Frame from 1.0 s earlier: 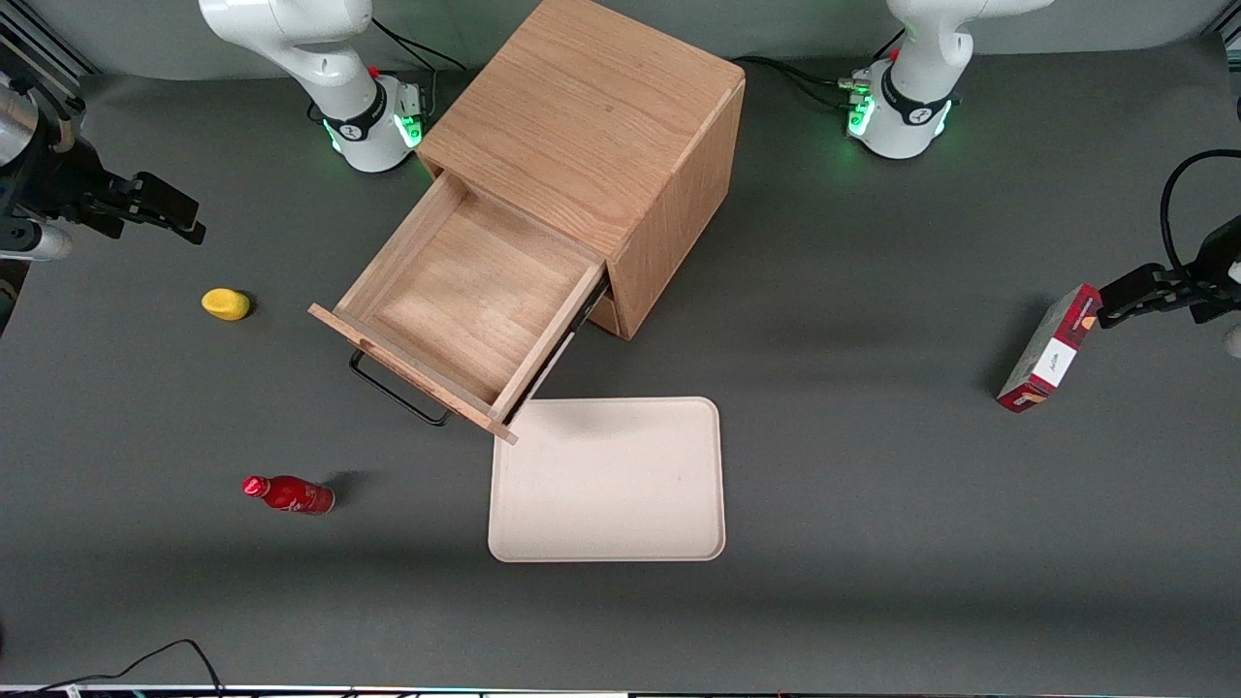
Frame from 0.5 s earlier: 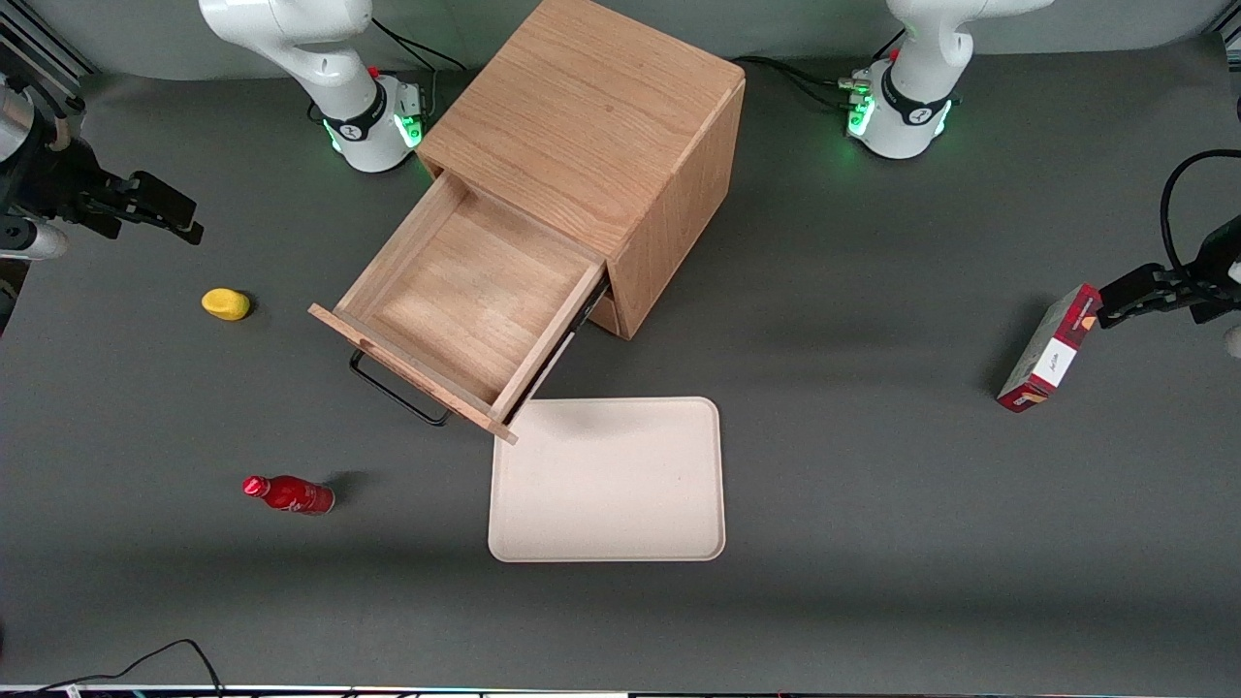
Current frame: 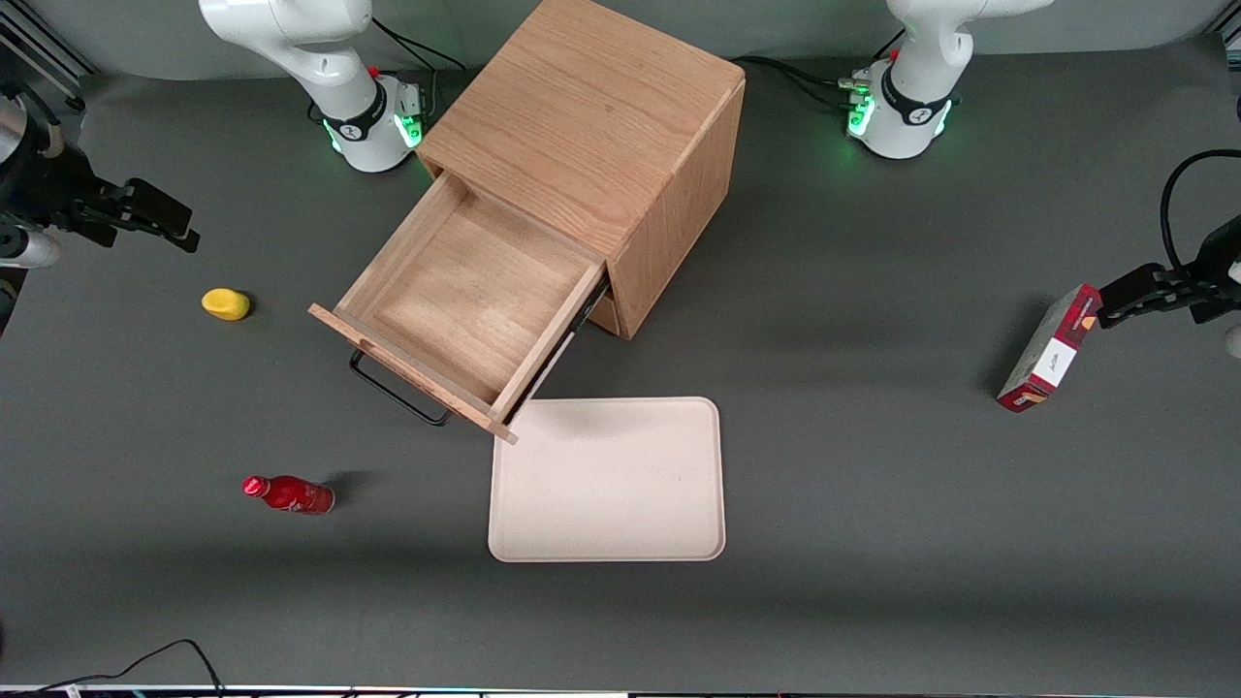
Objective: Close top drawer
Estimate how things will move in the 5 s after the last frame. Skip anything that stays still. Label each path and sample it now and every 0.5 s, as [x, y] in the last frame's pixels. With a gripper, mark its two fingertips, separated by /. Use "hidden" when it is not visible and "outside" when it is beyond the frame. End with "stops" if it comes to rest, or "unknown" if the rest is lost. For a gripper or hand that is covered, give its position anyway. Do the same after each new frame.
gripper: [118, 241]/[194, 246] [152, 272]/[233, 265] [243, 315]/[322, 295] [250, 339]/[321, 291] [239, 397]/[291, 327] [286, 429]/[328, 365] [335, 435]/[372, 381] [367, 432]/[401, 383] [374, 437]/[408, 389] [375, 435]/[410, 390] [383, 417]/[418, 373]

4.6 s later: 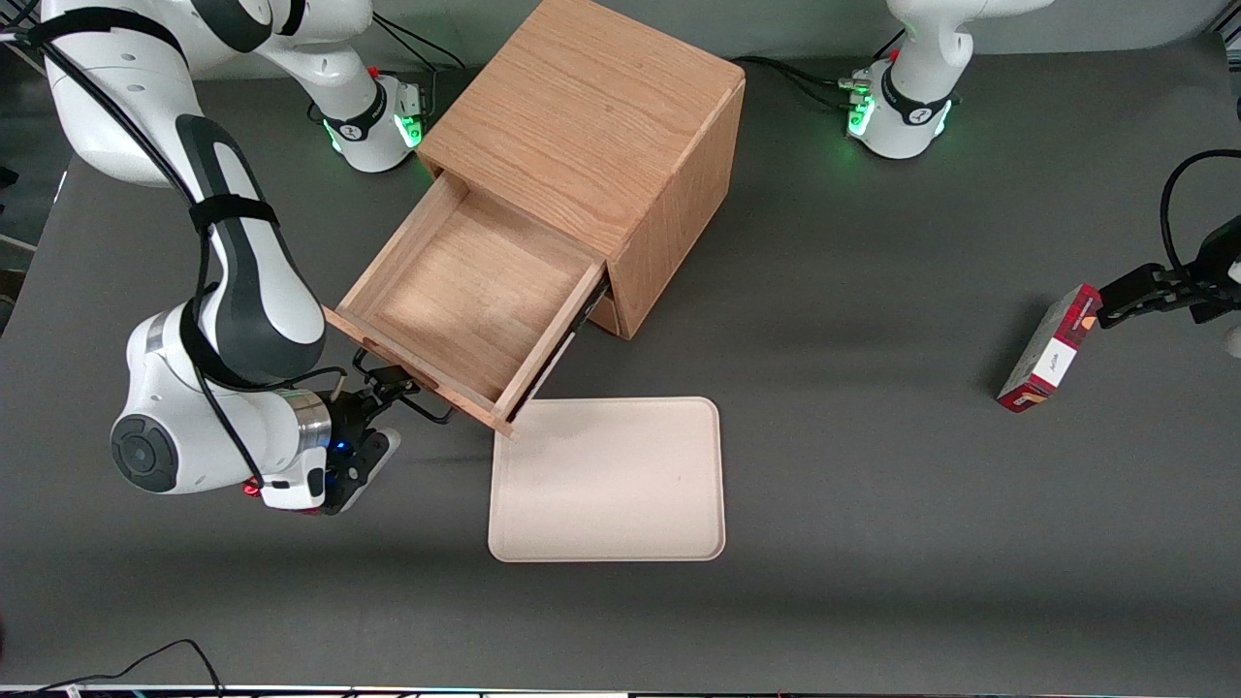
wooden top drawer: [477, 295] [488, 281] [501, 264] [519, 241] [539, 218] [556, 197] [566, 184] stops
gripper: [380, 432]/[415, 387] [386, 409]/[420, 365] [396, 379]/[431, 337] [410, 346]/[446, 306] [439, 317]/[477, 278] [450, 288]/[488, 250] [466, 267]/[506, 230] [468, 266]/[508, 230] [446, 256]/[487, 215] [319, 217]/[389, 186] [88, 173]/[177, 173]

